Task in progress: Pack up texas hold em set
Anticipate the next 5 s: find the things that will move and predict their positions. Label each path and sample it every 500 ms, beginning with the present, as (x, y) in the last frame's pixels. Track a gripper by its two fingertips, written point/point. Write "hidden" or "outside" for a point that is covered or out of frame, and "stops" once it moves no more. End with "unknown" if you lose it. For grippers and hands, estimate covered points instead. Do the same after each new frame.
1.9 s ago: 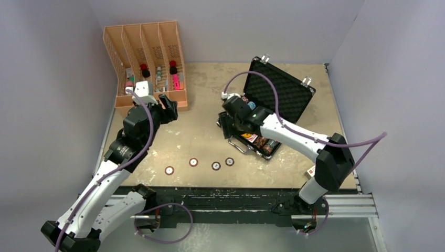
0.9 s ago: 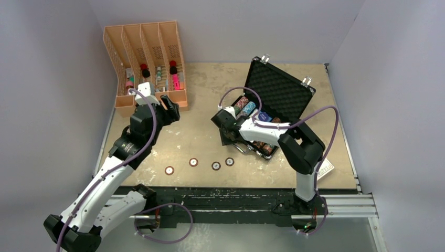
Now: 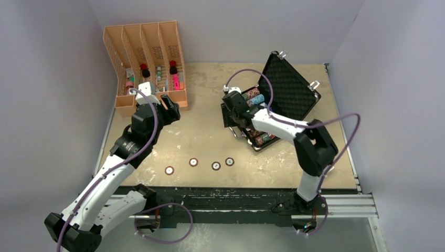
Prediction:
brown poker chip: (229, 162) (229, 162) hidden (229, 162) (230, 161) (232, 147) (228, 130) (225, 126) (223, 125) (224, 123) (227, 120)
robot's left gripper: (163, 108)/(177, 104) (163, 109)/(178, 104) (161, 111)/(178, 105) (161, 111)/(177, 105) (160, 111)/(177, 106) (175, 123)/(190, 118) (203, 133)/(214, 131) (218, 130)/(227, 130) (221, 126)/(223, 126) (222, 123)/(223, 123) (225, 119)/(226, 120)
robot's right gripper: (225, 122)/(234, 121) (217, 158)/(229, 153) (222, 166)/(233, 162) (226, 163)/(237, 159) (227, 162)/(234, 159) (230, 150)/(238, 149) (225, 128)/(232, 129) (223, 123)/(230, 125) (220, 123)/(226, 125) (224, 116)/(235, 118) (225, 114)/(227, 110)

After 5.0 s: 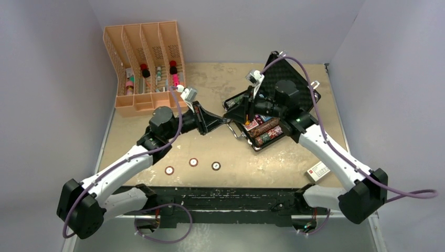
brown poker chip: (227, 120) (226, 124) (226, 127) (238, 128) (253, 129) hidden hidden hidden hidden hidden hidden
robot's left gripper: (225, 119)/(226, 120) (224, 125)/(224, 125) (223, 126)/(223, 127) (202, 112)/(212, 115) (196, 112)/(207, 114) stops
robot's right gripper: (225, 114)/(227, 110) (225, 123)/(225, 120) (225, 124)/(225, 124) (235, 108)/(235, 108) (251, 124)/(251, 124) (250, 132)/(250, 132) (252, 126)/(252, 126) (253, 125)/(253, 125) (250, 126)/(250, 126) (249, 131)/(250, 131) (248, 131)/(251, 129)

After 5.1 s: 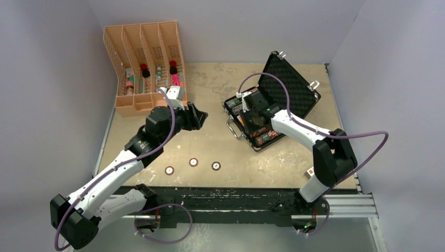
brown poker chip: (216, 166) (216, 166) (216, 166) (216, 166) (216, 166) (217, 162) (225, 137) (227, 126) (225, 123) (224, 121) (223, 119)
robot's left gripper: (195, 112)/(206, 113) (163, 95)/(178, 91) (155, 98)/(170, 93) (155, 100)/(170, 95) (155, 103)/(170, 98) (157, 107)/(172, 101) (179, 125)/(193, 121) (209, 133)/(220, 132) (219, 125)/(226, 124) (223, 122)/(223, 122) (222, 118)/(223, 118)
robot's right gripper: (245, 130)/(250, 128) (210, 153)/(222, 143) (206, 171)/(218, 159) (210, 170)/(219, 162) (213, 168)/(219, 163) (213, 164)/(219, 159) (223, 136)/(230, 134) (226, 122)/(233, 124) (223, 120)/(229, 123) (222, 119)/(227, 122) (224, 113)/(234, 114)

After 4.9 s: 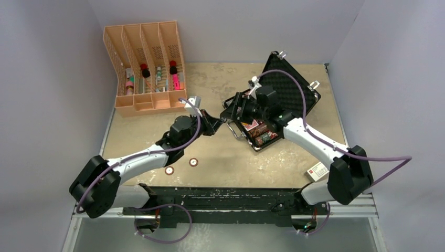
brown poker chip: (224, 120) (220, 116) (221, 116) (220, 115) (243, 122) (252, 130) hidden hidden hidden hidden hidden
robot's left gripper: (222, 120)/(223, 120) (216, 114)/(217, 114) (218, 117)/(218, 118) (213, 113)/(218, 117) (186, 107)/(196, 107) stops
robot's right gripper: (222, 114)/(233, 117) (226, 117)/(230, 107) (225, 118)/(224, 111) (223, 113)/(223, 113) (240, 118)/(240, 118) (250, 130)/(250, 130) (251, 134)/(251, 134) (252, 133)/(252, 133) (252, 131)/(252, 131) (252, 131)/(253, 130) (250, 134)/(253, 133)

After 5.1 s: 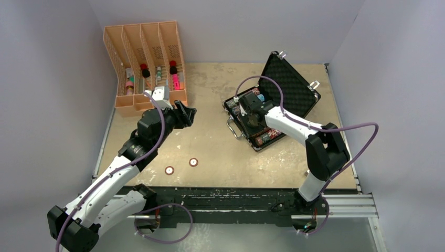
red poker chip: (193, 162) (193, 162) (193, 162) (193, 162) (193, 162) (193, 162) (194, 162) (195, 162) (196, 159) (208, 146) (220, 132)
robot's left gripper: (184, 110)/(195, 109) (177, 109)/(188, 108) (176, 110)/(188, 108) (174, 110)/(185, 108) (146, 94)/(161, 90) (141, 97)/(158, 92) (143, 100)/(159, 95) (143, 101)/(159, 96) (146, 105)/(162, 100) (174, 122)/(189, 119) (201, 135)/(214, 134)
robot's right gripper: (249, 135)/(254, 133) (249, 127)/(250, 126) (250, 131)/(250, 131) (246, 123)/(252, 122) (202, 140)/(216, 131) (185, 164)/(197, 152) (188, 165)/(196, 157) (192, 163)/(198, 157) (194, 160)/(200, 156) (214, 139)/(221, 137) (219, 130)/(225, 131)

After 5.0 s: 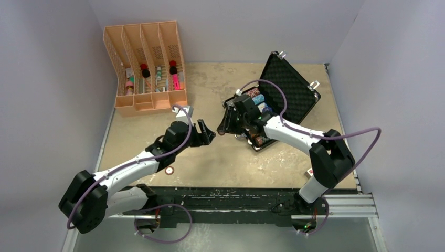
red poker chip: (221, 132) (214, 128) (213, 127) (219, 120) (221, 124) (221, 128) (221, 125) (238, 125) (259, 138) hidden hidden
robot's left gripper: (202, 135)/(214, 134) (213, 130)/(218, 130) (213, 128)/(214, 127) (219, 122)/(220, 122) (221, 128)/(221, 129) (221, 129)/(221, 129) (221, 127)/(222, 128) (193, 114)/(205, 115) (191, 115)/(203, 115) (191, 114)/(203, 115) (178, 105)/(191, 105)
robot's right gripper: (218, 130)/(225, 131) (213, 125)/(218, 128) (212, 122)/(221, 126) (218, 123)/(222, 117) (222, 129)/(221, 123) (222, 124)/(222, 123) (222, 123)/(222, 123) (242, 122)/(242, 122) (258, 137)/(258, 137) (257, 137)/(259, 136) (247, 126)/(255, 124)

